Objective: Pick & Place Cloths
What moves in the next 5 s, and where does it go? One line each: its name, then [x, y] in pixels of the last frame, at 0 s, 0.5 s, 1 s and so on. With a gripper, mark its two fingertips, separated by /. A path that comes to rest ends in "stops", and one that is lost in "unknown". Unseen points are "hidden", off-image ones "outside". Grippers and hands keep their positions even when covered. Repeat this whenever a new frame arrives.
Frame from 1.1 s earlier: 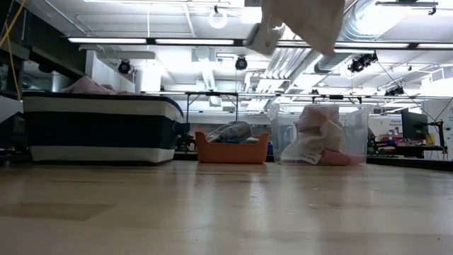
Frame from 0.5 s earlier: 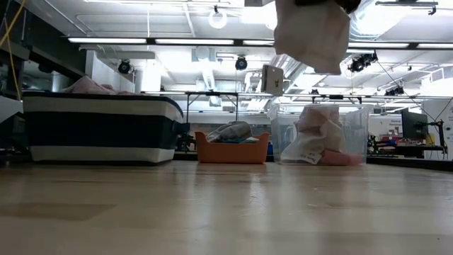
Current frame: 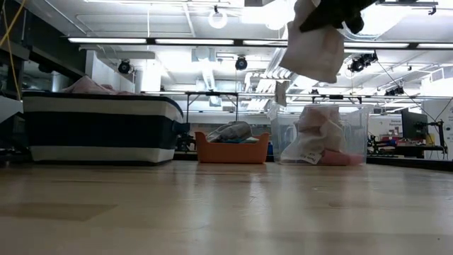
pale pink cloth with tag: [314, 43] [317, 55] [319, 81] [319, 110] [317, 125] [315, 132] [306, 131] [295, 134] stops
robot's left gripper: outside [214, 17]/[222, 21] [196, 38]/[203, 37] [191, 30]/[196, 25] [187, 21]/[192, 16] [187, 21]/[192, 16] [186, 22]/[192, 17] [185, 17]/[191, 13] [182, 11]/[189, 8] [184, 13]/[191, 7] [183, 29]/[189, 20]
robot's right gripper: [301, 29]/[302, 29] [305, 37]/[306, 37] [313, 72]/[315, 72] [305, 110]/[307, 110] [306, 121]/[308, 122] [305, 138]/[307, 138] [295, 121]/[310, 126] [299, 89]/[316, 99] [332, 42]/[340, 60] [353, 16]/[340, 51] outside/[344, 37]

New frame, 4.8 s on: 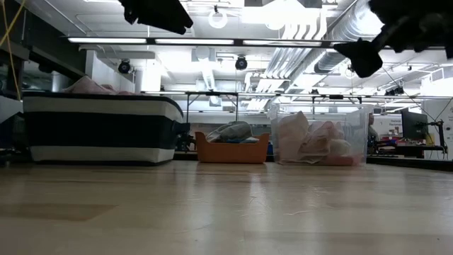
robot's left gripper: [188, 24]/[195, 17] [161, 31]/[163, 18] [136, 43]/[135, 29] [126, 41]/[123, 28] [124, 54]/[126, 46] [121, 73]/[125, 65] [115, 57]/[108, 48] [95, 34]/[73, 24] [71, 18]/[34, 2] [76, 37]/[41, 23] [77, 39]/[43, 25]
robot's right gripper: [361, 8]/[333, 47] outside/[354, 36] [396, 2]/[353, 41] [400, 8]/[356, 46] [387, 35]/[352, 65] [377, 44]/[349, 71] stops

